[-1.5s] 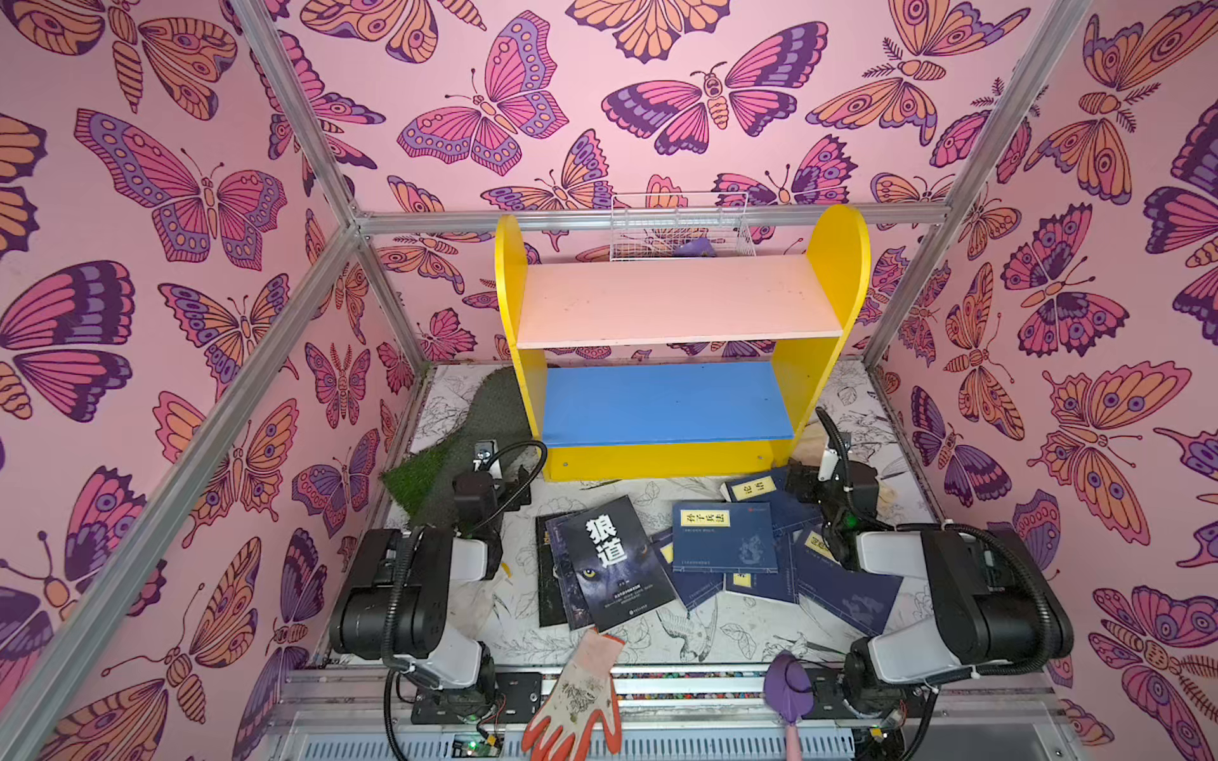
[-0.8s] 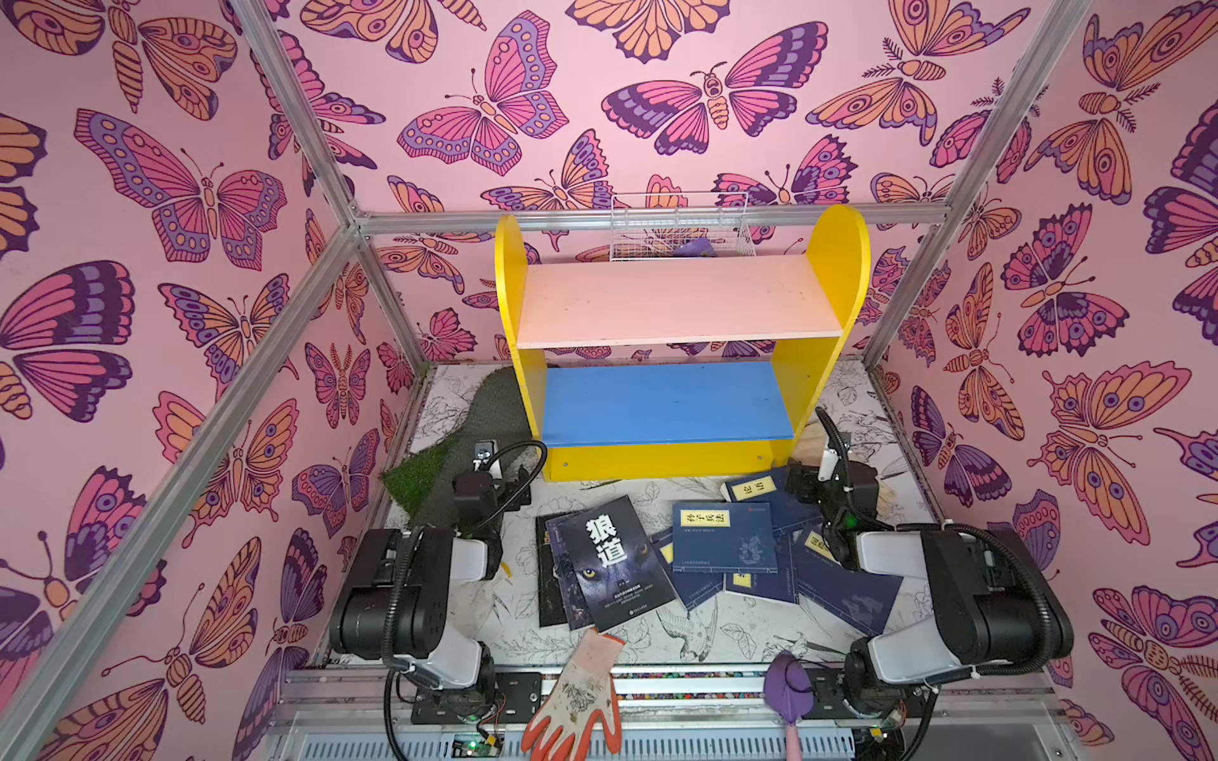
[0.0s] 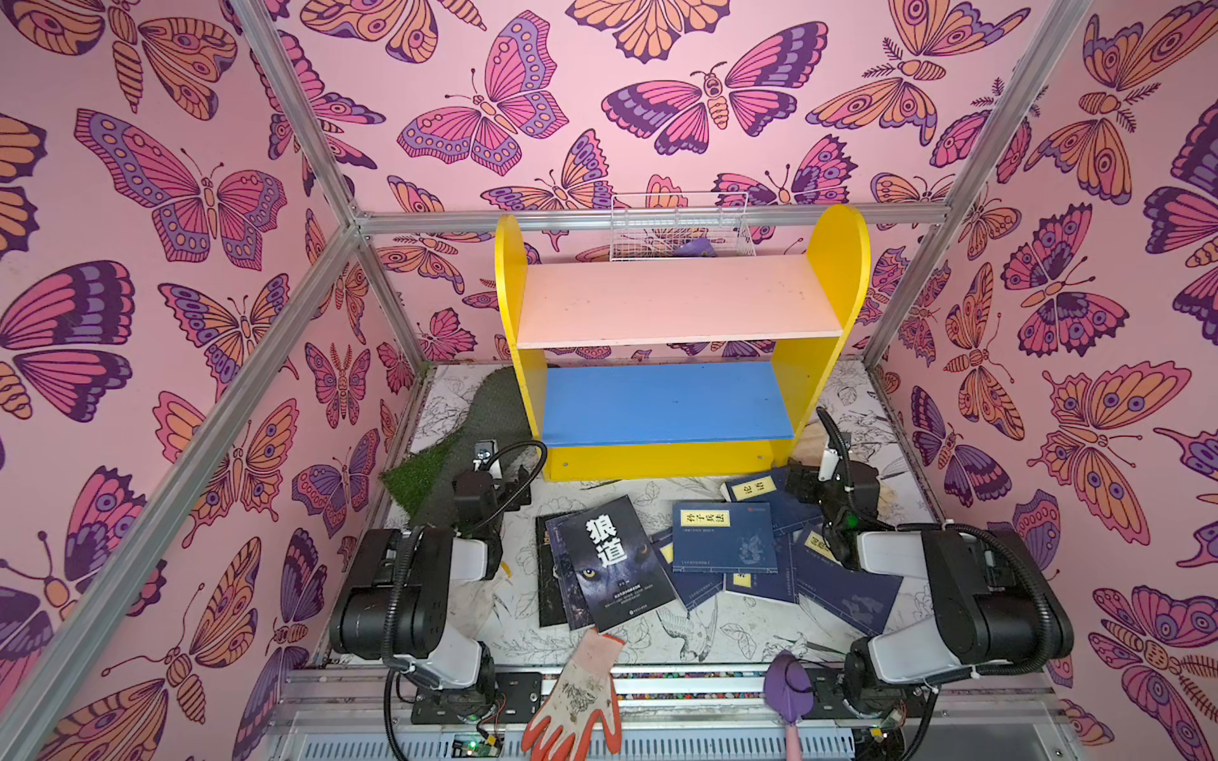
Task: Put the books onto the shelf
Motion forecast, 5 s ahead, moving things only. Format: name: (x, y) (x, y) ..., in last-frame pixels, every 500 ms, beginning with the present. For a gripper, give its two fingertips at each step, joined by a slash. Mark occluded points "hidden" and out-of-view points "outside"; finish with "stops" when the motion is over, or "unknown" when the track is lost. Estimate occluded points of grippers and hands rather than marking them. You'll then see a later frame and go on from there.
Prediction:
dark wolf-cover book: (613, 561) (613, 561) (613, 561) (613, 561) (613, 561) (613, 561) (616, 561) (618, 560) (597, 497) (586, 428) (581, 411)
left gripper: (468, 487)/(487, 487) (478, 485)/(500, 485) (488, 483)/(512, 483) (539, 522)/(556, 532) (576, 530)/(583, 547) (589, 540)/(592, 558) (596, 542)/(597, 559) (596, 541)/(596, 554) (579, 501)/(583, 511) (570, 444)/(576, 451) (564, 429)/(572, 437)
right gripper: (801, 476)/(814, 483) (799, 486)/(811, 497) (798, 497)/(807, 512) (679, 548)/(688, 565) (641, 553)/(652, 569) (634, 550)/(645, 565) (634, 546)/(643, 562) (639, 544)/(648, 560) (661, 498)/(680, 523) (646, 488)/(670, 506) (647, 460)/(666, 479)

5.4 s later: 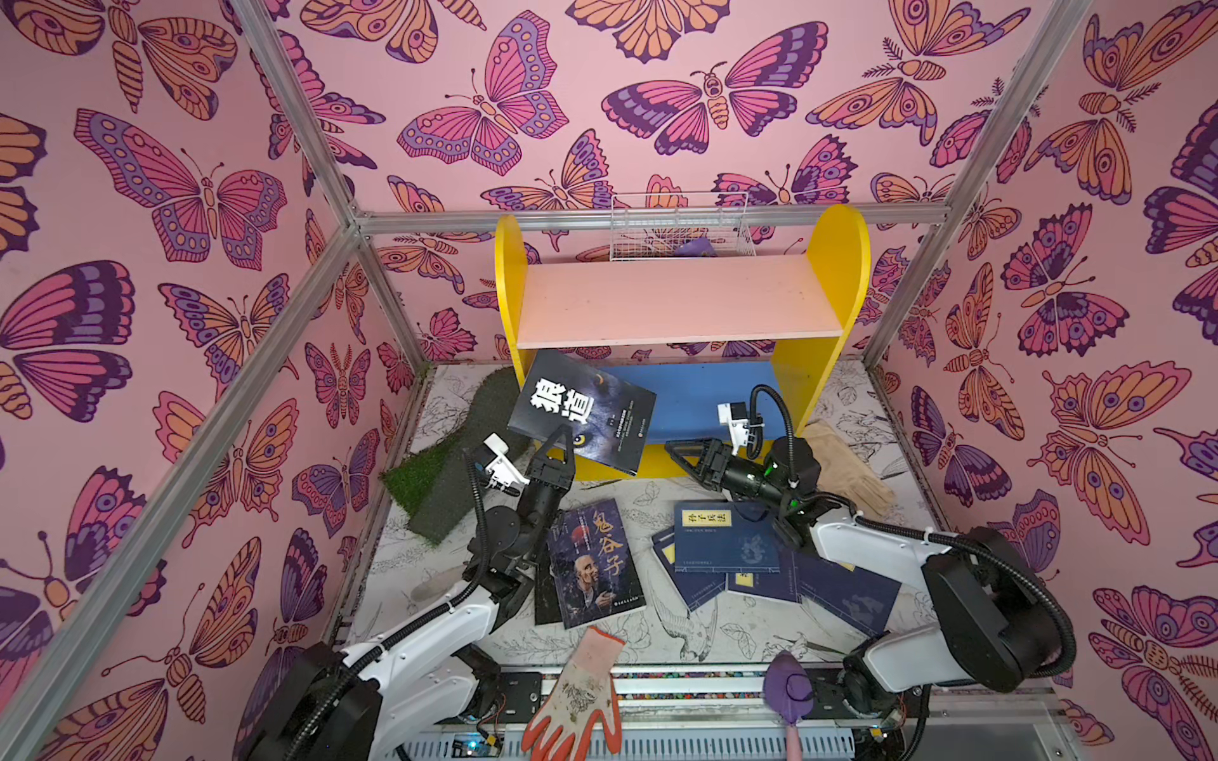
left gripper: (565, 428)/(573, 436) (570, 428)/(576, 437) (574, 428)/(580, 437) (565, 438)/(574, 441) (530, 473)/(543, 476) (506, 501)/(520, 507) (509, 502)/(524, 510) (512, 502)/(528, 512) (525, 508)/(539, 521) (545, 523)/(551, 540) (562, 543)/(564, 560)
right gripper: (664, 445)/(683, 468) (653, 442)/(669, 463) (641, 438)/(655, 457) (648, 424)/(658, 437) (648, 411)/(653, 420) (642, 405)/(646, 415) (641, 404)/(645, 416) (638, 402)/(642, 416) (638, 402)/(643, 420) (645, 432)/(658, 456) (613, 535)/(623, 551)

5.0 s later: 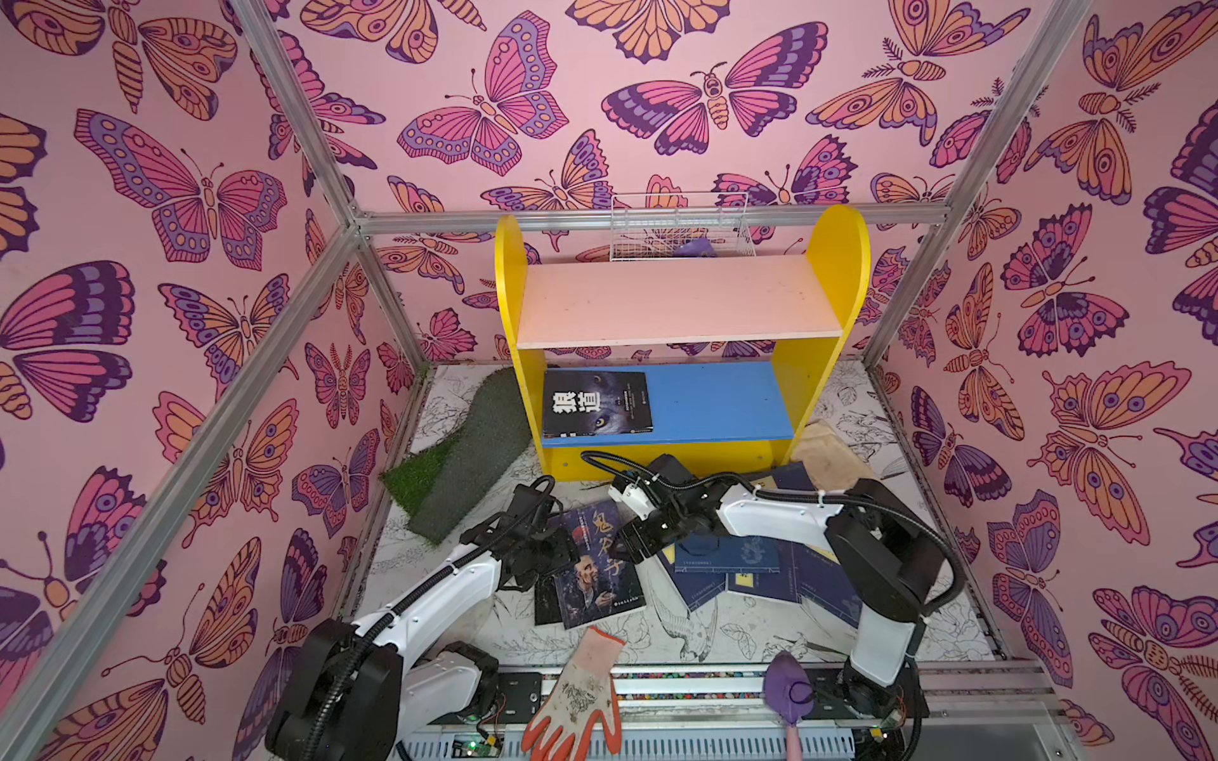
purple portrait-cover book: (594, 563) (594, 563) (596, 556) (609, 547) (622, 556) (622, 544) (603, 445) (596, 422) (594, 405) (600, 398) (604, 392)
left gripper: (563, 544)/(565, 561) (567, 546)/(567, 563) (572, 538)/(572, 554) (580, 513)/(580, 525) (592, 514)/(590, 523) (590, 512)/(588, 521) (561, 443)/(565, 453) (552, 428)/(557, 437) (539, 433)/(547, 442) (519, 478)/(533, 489) (503, 516)/(521, 530)
right gripper: (611, 542)/(620, 557) (605, 531)/(613, 542) (608, 520)/(619, 528) (621, 509)/(637, 515) (628, 514)/(647, 519) (632, 497)/(651, 502) (668, 457)/(672, 474) (651, 444)/(660, 461) (640, 431)/(652, 447) (642, 418)/(650, 429) (642, 406)/(648, 414)

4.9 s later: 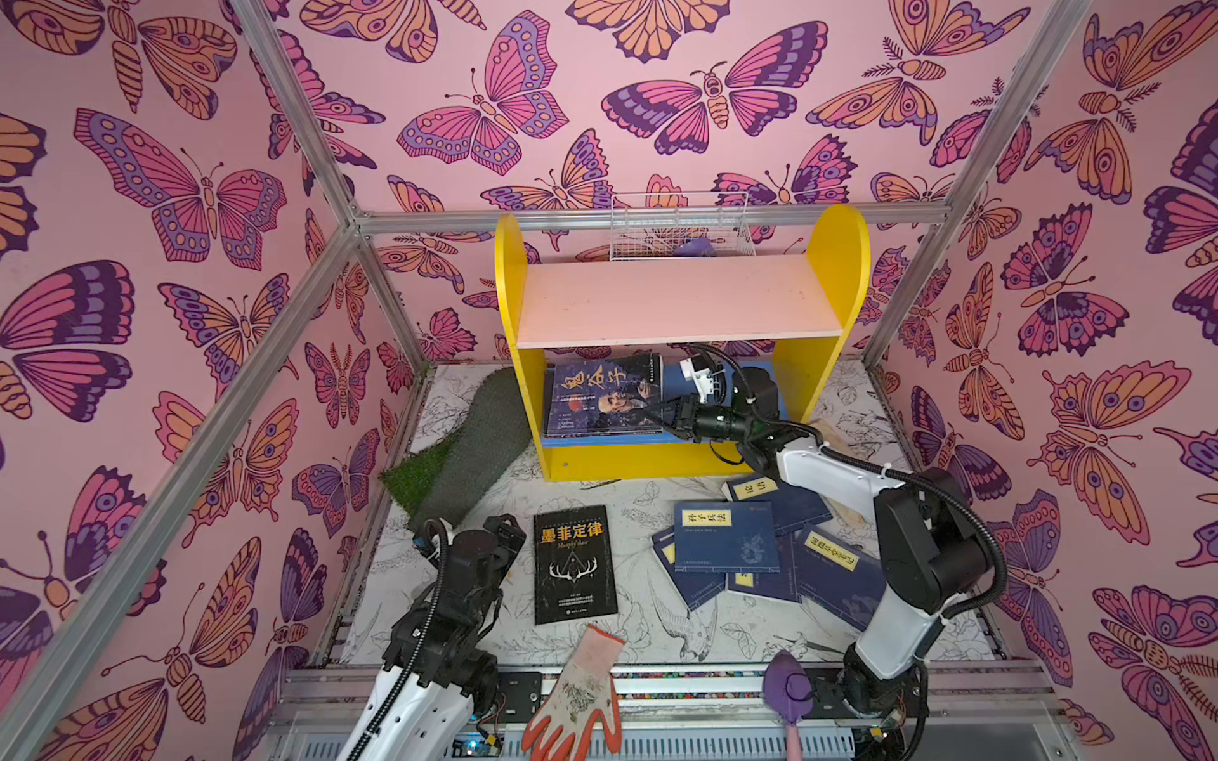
left gripper: (502, 516)/(521, 529) (504, 521)/(521, 534) (504, 525)/(521, 538) (504, 527)/(521, 540) (504, 527)/(521, 540) (507, 530)/(524, 543) (508, 531)/(525, 544) (508, 531)/(525, 544) (508, 531)/(525, 544) (510, 535)/(527, 548) (531, 546)/(537, 565)
right gripper: (643, 407)/(649, 415) (634, 400)/(639, 409) (621, 403)/(627, 414) (631, 405)/(635, 421) (632, 407)/(638, 424) (627, 422)/(638, 438) (631, 440)/(646, 455) (633, 435)/(647, 450) (636, 430)/(649, 445) (630, 434)/(643, 449) (613, 540)/(626, 556)

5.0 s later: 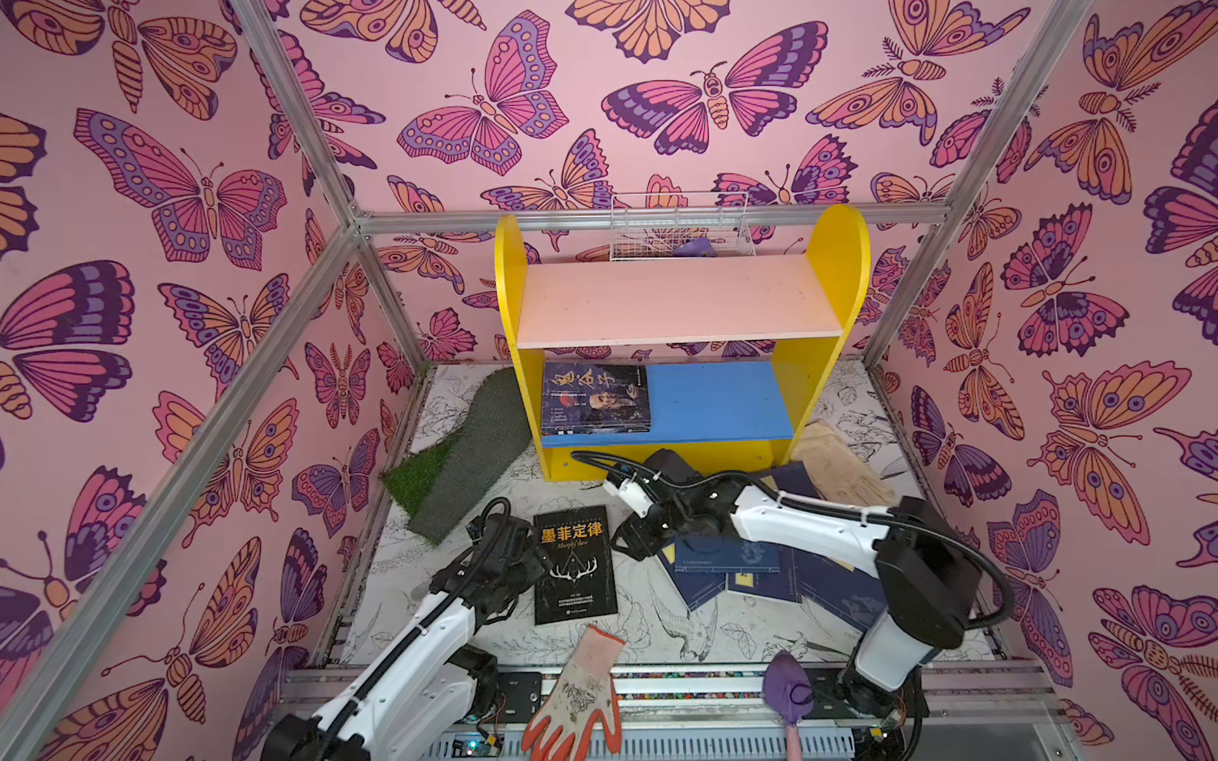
black antler-cover book: (573, 563) (573, 563) (573, 559) (573, 551) (591, 544) (594, 525) (593, 508) (589, 500) (584, 457) (585, 424) (580, 420)
left gripper: (531, 546)/(537, 565) (544, 551)/(545, 568) (548, 552)/(546, 567) (545, 544)/(548, 561) (540, 518)/(547, 537) (553, 505)/(556, 522) (570, 500)/(571, 511) (570, 496)/(573, 505) (562, 463)/(567, 472) (563, 440)/(569, 449) (562, 435)/(568, 444)
right gripper: (613, 540)/(626, 556) (601, 542)/(613, 557) (593, 525)/(605, 540) (590, 511)/(603, 526) (604, 508)/(622, 519) (613, 486)/(630, 500) (618, 467)/(632, 485) (627, 457)/(646, 474) (634, 481)/(655, 494) (640, 477)/(659, 492) (652, 463)/(671, 482)

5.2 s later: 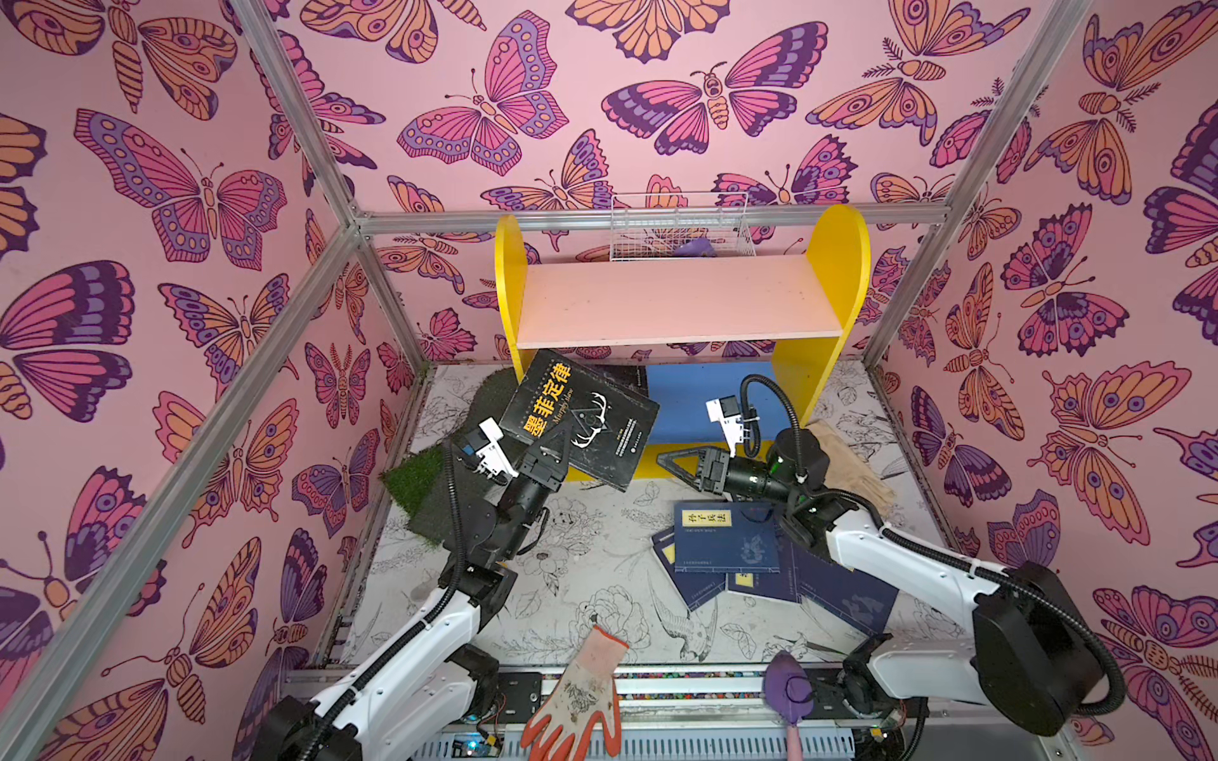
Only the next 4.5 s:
black antler-cover book: (579, 419) (585, 421) (600, 428) (611, 459) (611, 460) (601, 450) (592, 440) (590, 438) (598, 426) (624, 388)
left gripper: (561, 434)/(567, 441) (567, 434)/(573, 442) (558, 441)/(567, 448) (539, 467)/(546, 485) (569, 474)/(571, 483) (561, 469)/(565, 478) (553, 463)/(559, 473) (550, 459)/(556, 472) (520, 464)/(531, 470) (506, 489)/(521, 489)
right gripper: (657, 457)/(676, 478) (635, 451)/(650, 467) (657, 446)/(667, 458) (666, 453)/(680, 470) (664, 455)/(681, 472) (657, 449)/(674, 465) (650, 443)/(666, 458) (639, 439)/(651, 451) (653, 432)/(660, 441) (664, 398)/(670, 407)

